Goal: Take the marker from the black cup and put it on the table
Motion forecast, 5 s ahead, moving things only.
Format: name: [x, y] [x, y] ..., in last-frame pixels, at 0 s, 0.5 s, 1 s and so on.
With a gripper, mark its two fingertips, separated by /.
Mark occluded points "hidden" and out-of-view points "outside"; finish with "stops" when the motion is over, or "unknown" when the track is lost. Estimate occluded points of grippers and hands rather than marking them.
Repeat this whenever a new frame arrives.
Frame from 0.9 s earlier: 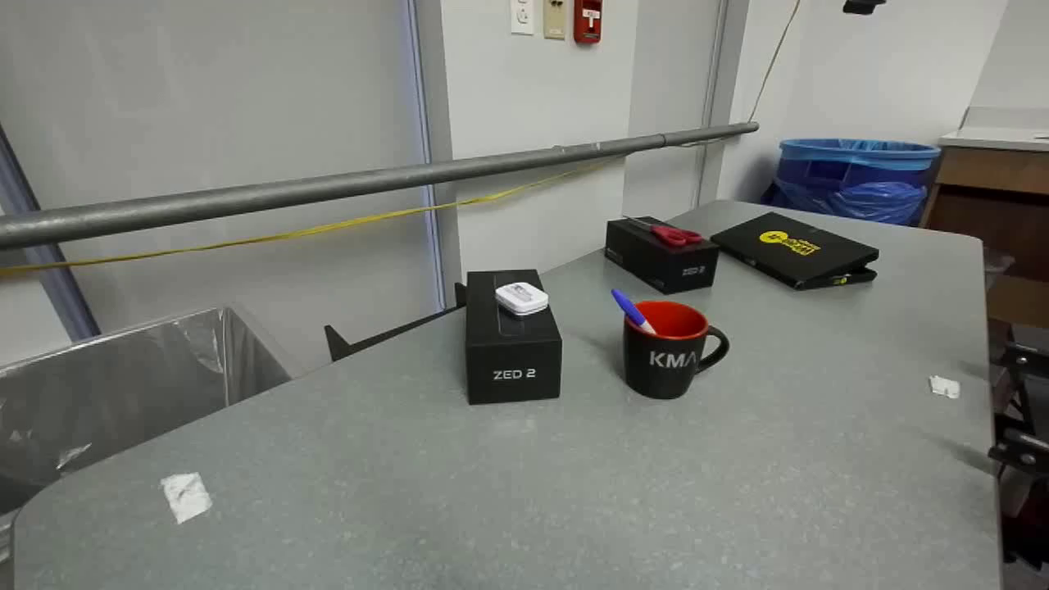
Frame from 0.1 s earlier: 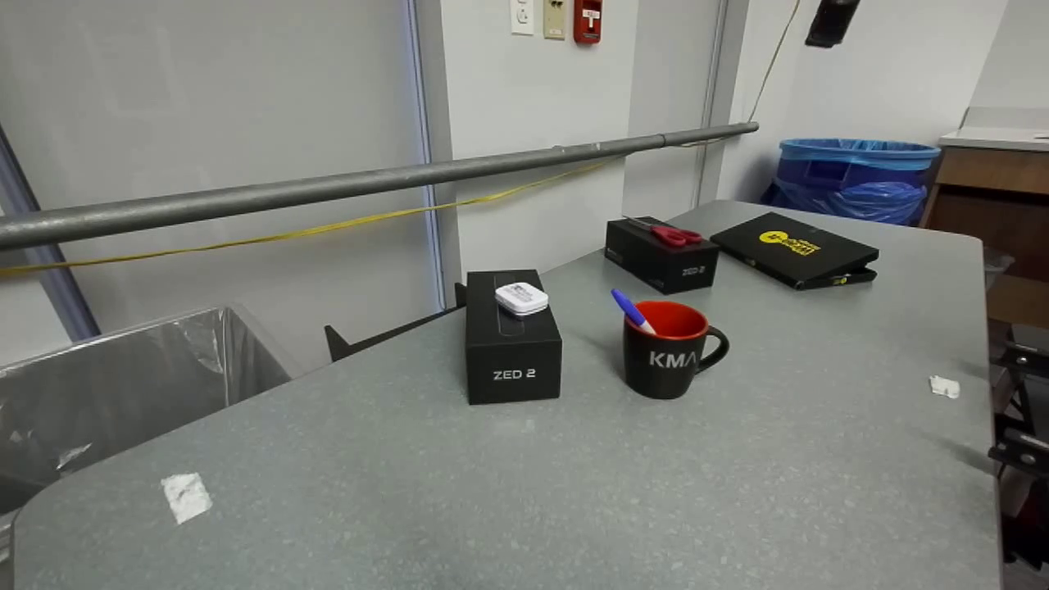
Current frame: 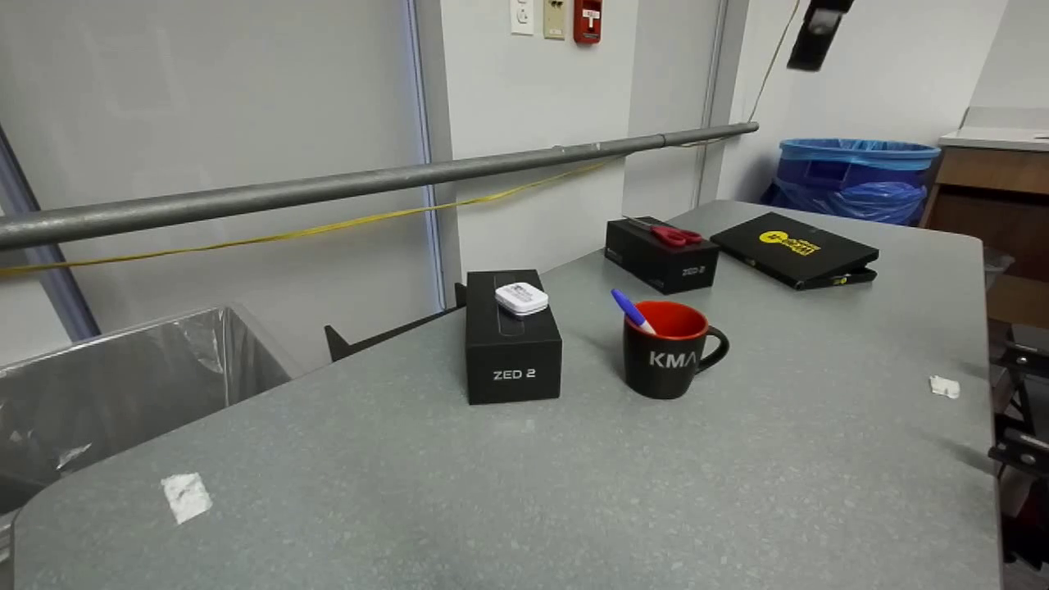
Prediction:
white marker with blue cap: [651, 331] [651, 331] [651, 331] [651, 331] [651, 331] [651, 331] [650, 330] [656, 306] [675, 236] [722, 218] [724, 298]
black two-finger gripper: [802, 67]/[810, 69] [739, 199]/[742, 189] [738, 190]/[742, 180] [691, 240]/[699, 224] [644, 290]/[656, 268] [611, 322]/[625, 299] [607, 313]/[618, 300] [613, 274]/[622, 268] [635, 197]/[644, 193] [681, 182]/[692, 179] [682, 270]/[692, 267]

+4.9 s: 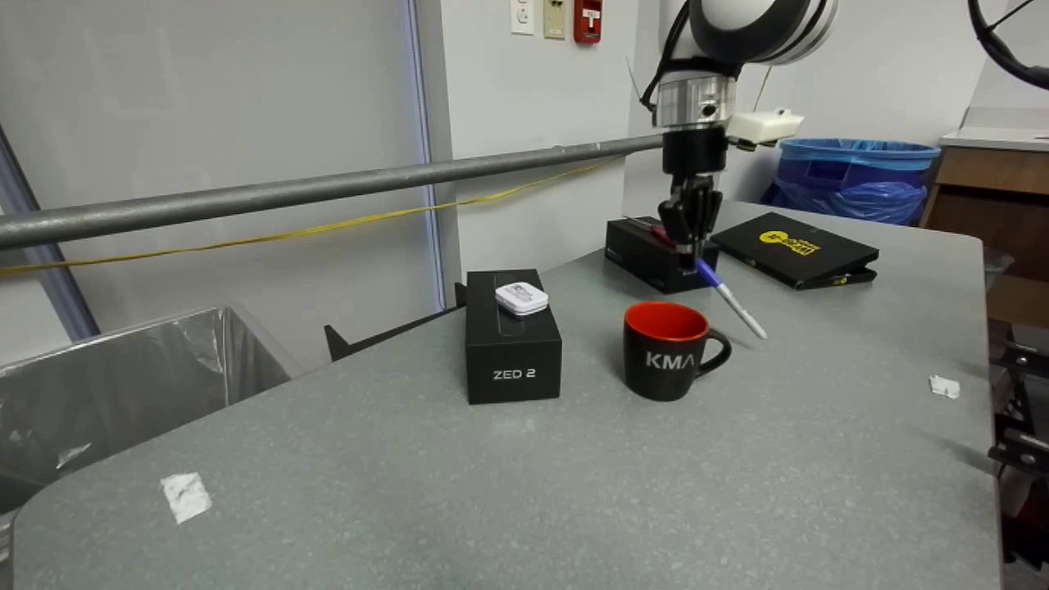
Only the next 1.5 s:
white marker with blue cap: [729, 297] [691, 309] [668, 314] [652, 334]
black two-finger gripper: [687, 269]/[697, 265] [651, 280]/[663, 278] [624, 284]/[640, 281] [598, 277]/[638, 267]

